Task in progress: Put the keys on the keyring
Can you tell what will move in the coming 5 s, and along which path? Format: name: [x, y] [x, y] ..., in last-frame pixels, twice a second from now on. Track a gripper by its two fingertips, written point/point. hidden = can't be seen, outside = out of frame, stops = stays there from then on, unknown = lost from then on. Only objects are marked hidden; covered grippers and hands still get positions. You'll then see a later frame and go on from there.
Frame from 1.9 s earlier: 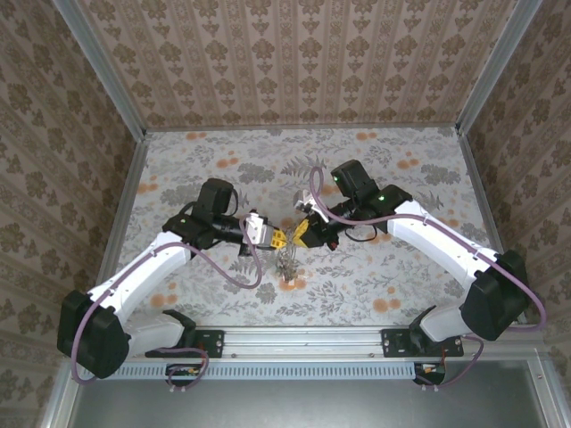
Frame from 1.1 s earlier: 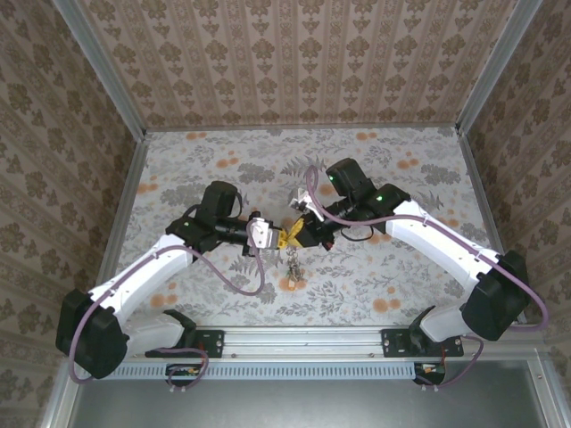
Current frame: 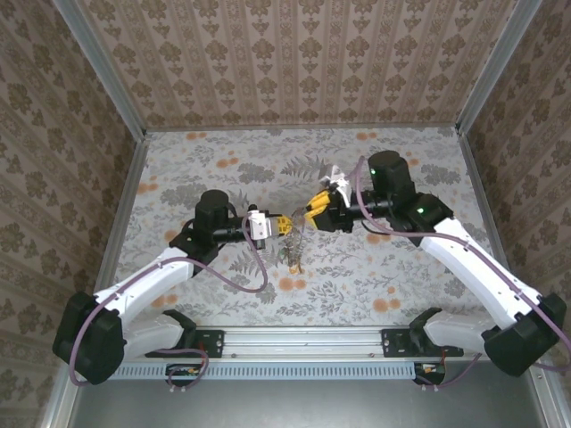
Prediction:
oval metal keyring with tagged keys: [295, 236] [296, 238] [297, 239] [300, 242] [301, 239] [296, 224] [291, 222] [287, 229] [285, 235] [287, 240] [290, 241]
robot's left gripper: [291, 225]/[291, 225] [293, 224]/[293, 224] [295, 228]/[295, 228] [299, 231]/[299, 231] [299, 229]/[299, 230] [277, 204]/[283, 224] [270, 197]/[280, 214] [283, 210]/[286, 221] [285, 215]/[285, 215] [288, 225]/[288, 225] [290, 227]/[290, 228]
robot's right gripper: [305, 217]/[307, 209] [305, 227]/[305, 216] [302, 229]/[302, 218] [301, 233]/[301, 225] [302, 229]/[302, 229] [300, 215]/[301, 214] [296, 210]/[296, 210] [289, 214]/[289, 214] [288, 218]/[289, 216] [294, 228]/[295, 219] [294, 230]/[294, 225]

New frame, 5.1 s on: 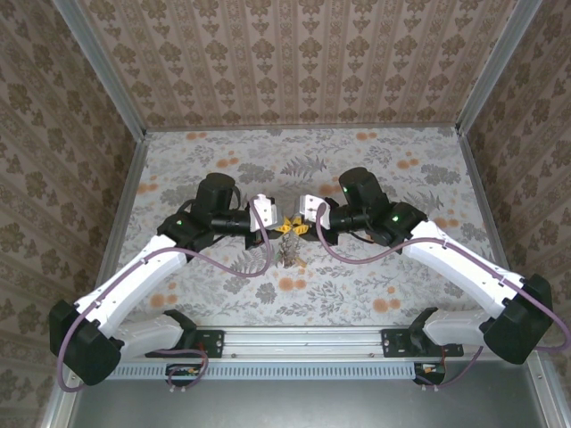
oval metal keyring with tagged keys: [290, 242] [290, 239] [293, 229] [292, 225] [289, 226] [287, 228] [292, 231] [287, 235] [291, 238] [295, 240] [297, 241]
robot's left gripper: [290, 227]/[290, 227] [290, 224]/[290, 228] [287, 216]/[288, 222] [288, 212]/[289, 219] [277, 208]/[280, 217] [285, 213]/[286, 217] [286, 218]/[286, 218] [287, 223]/[287, 223] [288, 228]/[288, 228] [291, 231]/[291, 231] [292, 232]/[292, 232]
robot's right gripper: [294, 230]/[294, 225] [292, 227]/[292, 227] [294, 214]/[295, 213] [294, 211]/[294, 211] [291, 213]/[291, 212] [289, 214]/[289, 213] [289, 216]/[289, 216] [293, 229]/[294, 222] [297, 232]/[298, 224] [297, 230]/[298, 221] [297, 231]/[297, 228]

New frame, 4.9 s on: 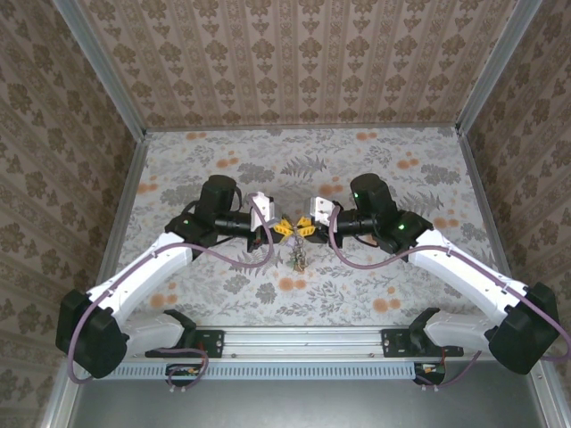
oval metal keyring with tagged keys: [297, 241] [296, 241] [295, 239] [296, 242] [297, 245] [292, 243] [292, 244] [290, 246] [287, 245] [279, 244] [281, 229]
robot's left gripper: [292, 232]/[292, 232] [292, 230]/[292, 230] [288, 225]/[289, 235] [291, 229]/[293, 242] [296, 229]/[297, 241] [290, 235]/[290, 236] [280, 234]/[280, 235] [280, 231]/[280, 232] [278, 232]/[278, 232] [269, 224]/[269, 225] [258, 196]/[258, 196]
robot's right gripper: [297, 232]/[298, 227] [295, 230]/[295, 229] [295, 226]/[295, 226] [296, 225]/[296, 224] [295, 227]/[295, 226] [297, 227]/[297, 227] [292, 232]/[292, 231] [288, 230]/[288, 230] [286, 232]/[286, 231] [291, 236]/[293, 228] [298, 249]/[306, 222]

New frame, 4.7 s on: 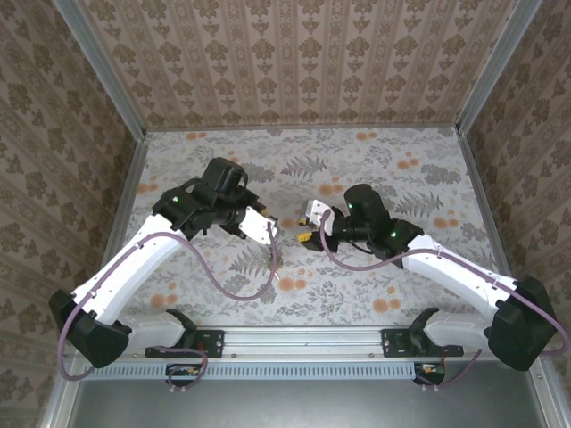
oval metal keyring with tagged keys: [274, 244] [286, 219] [298, 193] [310, 168] [329, 176] [311, 199] [297, 207] [291, 210] stops
robot's left gripper: [263, 214]/[263, 215] [257, 187]/[257, 188] [256, 162]/[256, 163] [305, 147]/[305, 147] [325, 157]/[325, 157] [283, 202]/[283, 203] [258, 225]/[258, 225] [245, 232]/[250, 243] [197, 185]/[227, 202] [186, 205]/[215, 210] [175, 204]/[205, 205]
robot's right gripper: [297, 237]/[300, 224] [304, 245]/[317, 213] [307, 230]/[325, 203] [308, 211]/[334, 192] [342, 228]/[370, 209] [339, 235]/[366, 217] [343, 228]/[372, 212] [369, 212]/[401, 204] [391, 183]/[429, 179] [377, 211]/[409, 206] [386, 199]/[417, 199]

